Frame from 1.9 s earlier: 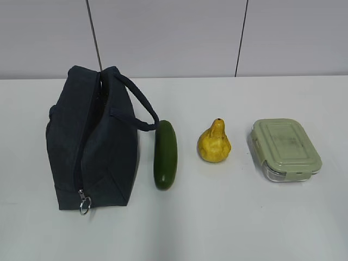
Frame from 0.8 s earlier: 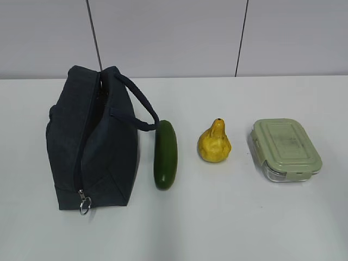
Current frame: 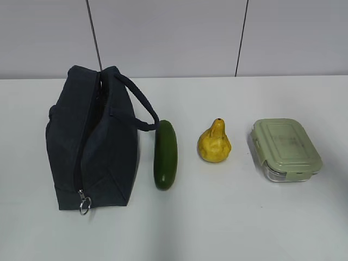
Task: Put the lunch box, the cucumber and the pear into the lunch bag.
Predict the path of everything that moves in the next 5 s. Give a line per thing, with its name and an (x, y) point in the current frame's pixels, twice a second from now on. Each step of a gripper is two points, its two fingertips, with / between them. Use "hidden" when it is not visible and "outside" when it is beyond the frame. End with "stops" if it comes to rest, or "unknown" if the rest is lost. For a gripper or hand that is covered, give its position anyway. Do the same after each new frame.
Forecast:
robot's right gripper: outside (329, 99)/outside (322, 126)/(345, 134) (316, 122)/(337, 131) (317, 117)/(340, 122) (308, 136)/(330, 143) (309, 134)/(327, 142) (303, 127)/(320, 136) (299, 138)/(315, 149) (296, 133)/(311, 144) (296, 134)/(311, 145)

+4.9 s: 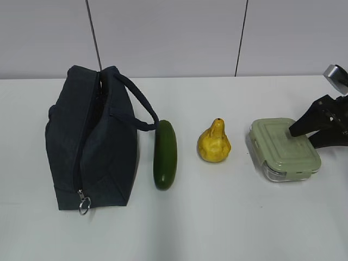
green-lidded lunch box: (285, 149) (285, 149) (282, 149) (280, 148) (279, 148) (279, 148) stops
robot's left gripper: outside outside outside outside outside outside outside outside outside outside/(4, 136) (25, 118)/(41, 113)
robot's right gripper: (296, 134)/(311, 145) (293, 142)/(307, 154) (292, 142)/(306, 153) (292, 141)/(302, 150) (292, 141)/(301, 149) (292, 141)/(301, 149) (291, 139)/(300, 147) stops

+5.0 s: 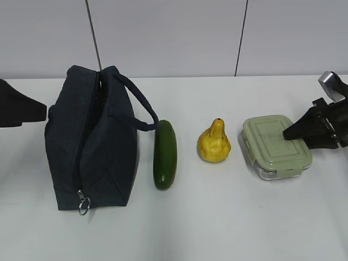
dark blue lunch bag: (94, 139) (94, 139) (94, 140) (95, 138) (95, 137) (95, 136) (95, 136) (95, 136) (96, 136) (100, 134) (105, 133)
green-lidded lunch box: (277, 147) (277, 147) (277, 147) (277, 145) (279, 141) (282, 129) (275, 115) (251, 93) (218, 71) (181, 53) (176, 71)
robot's left gripper: (25, 118)/(41, 113) (52, 124)/(68, 124) (58, 138)/(69, 138) (62, 132)/(62, 132) (66, 125)/(66, 125) (66, 125)/(66, 125) (66, 125)/(66, 125) (66, 125)/(66, 125) (67, 124)/(67, 124) (74, 119)/(74, 119) (98, 114)/(98, 114)
robot's right gripper: (291, 138)/(299, 146) (291, 138)/(299, 146) (291, 138)/(299, 146) (290, 137)/(298, 145) (293, 131)/(302, 139) (297, 122)/(306, 130) (296, 103)/(305, 113) (263, 84)/(272, 94) (233, 60)/(241, 72) (198, 36)/(206, 49) (179, 43)/(188, 55)

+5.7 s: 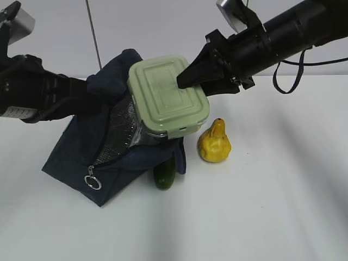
dark blue lunch bag: (112, 132) (112, 129) (115, 131) (128, 136) (127, 139) (127, 140) (127, 141) (114, 137) (107, 135) stops
green-lidded lunch box: (168, 97) (176, 117) (162, 115) (151, 114) (147, 129) (142, 136) (138, 142) (127, 144) (121, 146) stops
robot's left gripper: (97, 106)/(97, 106) (96, 103)/(96, 102) (103, 102)/(103, 102) (123, 102)/(123, 102) (125, 107)/(125, 107) (125, 107)/(125, 107) (122, 109)/(122, 109) (86, 100)/(86, 99) (77, 110)/(78, 110) stops
robot's right gripper: (184, 81)/(194, 90) (192, 102)/(203, 108) (174, 100)/(187, 105) (157, 99)/(170, 105) (156, 117)/(169, 122) (146, 120)/(164, 126) (155, 106)/(174, 108) (192, 90)/(210, 85) (204, 92)/(223, 84) (217, 121)/(236, 112) (214, 136)/(233, 127)

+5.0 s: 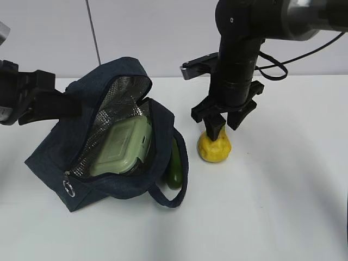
dark blue lunch bag: (107, 136) (107, 136) (107, 136) (107, 136) (107, 136) (107, 136) (107, 136) (107, 136) (108, 135) (109, 135) (99, 135)
yellow pear: (214, 143) (213, 143) (213, 143) (212, 143) (214, 142) (211, 112) (188, 93) (156, 84) (140, 102) (124, 121) (106, 127)
robot's left gripper: (78, 110)/(78, 110) (78, 110)/(78, 110) (77, 110)/(77, 110) (77, 110)/(77, 110) (77, 110)/(77, 110) (77, 110)/(77, 110) (77, 110)/(77, 110) (77, 110)/(77, 110) (78, 111)/(78, 111) (85, 104)/(85, 104) (65, 112)/(65, 112)
robot's right gripper: (214, 136)/(233, 127) (209, 139)/(226, 131) (204, 133)/(222, 125) (206, 131)/(218, 125) (210, 131)/(220, 127) (209, 101)/(220, 97) (197, 68)/(210, 65) (163, 61)/(175, 62) (140, 83)/(151, 85) (125, 78)/(144, 84) (173, 69)/(193, 67)

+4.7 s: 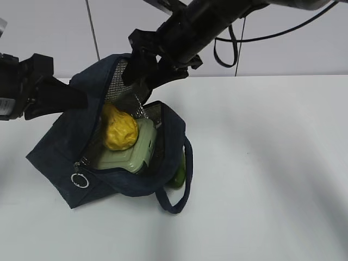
dark blue lunch bag: (110, 134) (94, 135) (73, 136) (69, 138) stops
green-lidded lunch box: (125, 146) (114, 143) hidden hidden hidden hidden hidden hidden hidden hidden hidden
yellow pear: (119, 127) (99, 127) (67, 134) (65, 137) (65, 139) (65, 139) (65, 139) (65, 138) (63, 142) (62, 147) (62, 147)
green cucumber: (173, 154) (173, 154) (172, 154) (172, 154) (172, 154) (172, 154) (178, 154) (180, 137) (176, 102) (159, 73) (143, 65)
robot's left gripper: (84, 102)/(84, 102) (52, 115)/(52, 115) (27, 131)/(27, 131) (14, 140)/(14, 140) (14, 143)/(14, 143) (14, 144)/(14, 144) (14, 144)/(14, 144) (13, 143)/(14, 143) (13, 142)/(13, 142) (13, 141)/(13, 141) (17, 140)/(17, 140)
robot's right gripper: (132, 77)/(151, 82) (189, 72)/(209, 68) (186, 84)/(206, 80) (178, 132)/(200, 126) (167, 146)/(188, 139) (163, 147)/(184, 140) (170, 155)/(189, 149) (176, 156)/(192, 150) (169, 104)/(186, 97) (152, 73)/(172, 70) (110, 63)/(133, 68)

